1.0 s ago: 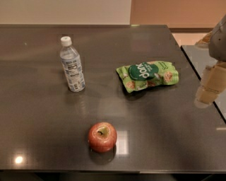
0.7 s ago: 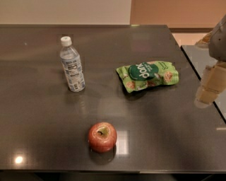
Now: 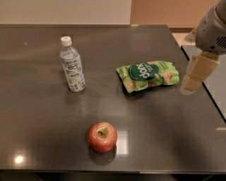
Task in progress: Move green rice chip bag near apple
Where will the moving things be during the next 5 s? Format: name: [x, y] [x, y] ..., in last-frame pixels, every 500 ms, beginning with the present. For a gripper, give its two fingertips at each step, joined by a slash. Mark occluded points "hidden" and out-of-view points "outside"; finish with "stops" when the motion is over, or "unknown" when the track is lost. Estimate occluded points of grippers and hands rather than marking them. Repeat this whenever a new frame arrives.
green rice chip bag: [147, 75] [147, 75] [147, 75] [147, 75] [147, 75] [147, 75] [147, 75] [148, 75] [150, 74] [151, 74] [150, 76]
robot gripper: [185, 93]/[185, 39] [171, 84]/[172, 37] [163, 83]/[162, 41] [162, 87]/[160, 47] [159, 88]/[157, 50] [157, 87]/[155, 51] [156, 85]/[154, 56] [156, 81]/[154, 62] [158, 78]/[158, 66] [160, 78]/[160, 65] [161, 80]/[160, 67]

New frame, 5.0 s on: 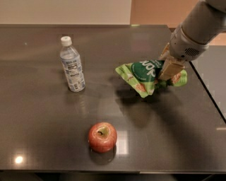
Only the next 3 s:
green rice chip bag: [150, 76] [149, 89] [148, 98] [147, 107] [148, 112] [148, 114] [149, 117]
robot gripper: [161, 80]/[160, 67] [160, 92]/[159, 77] [159, 101]/[158, 86] [158, 109]/[156, 93] [159, 114]/[157, 98] [161, 120]/[157, 93] [169, 135]/[157, 74]

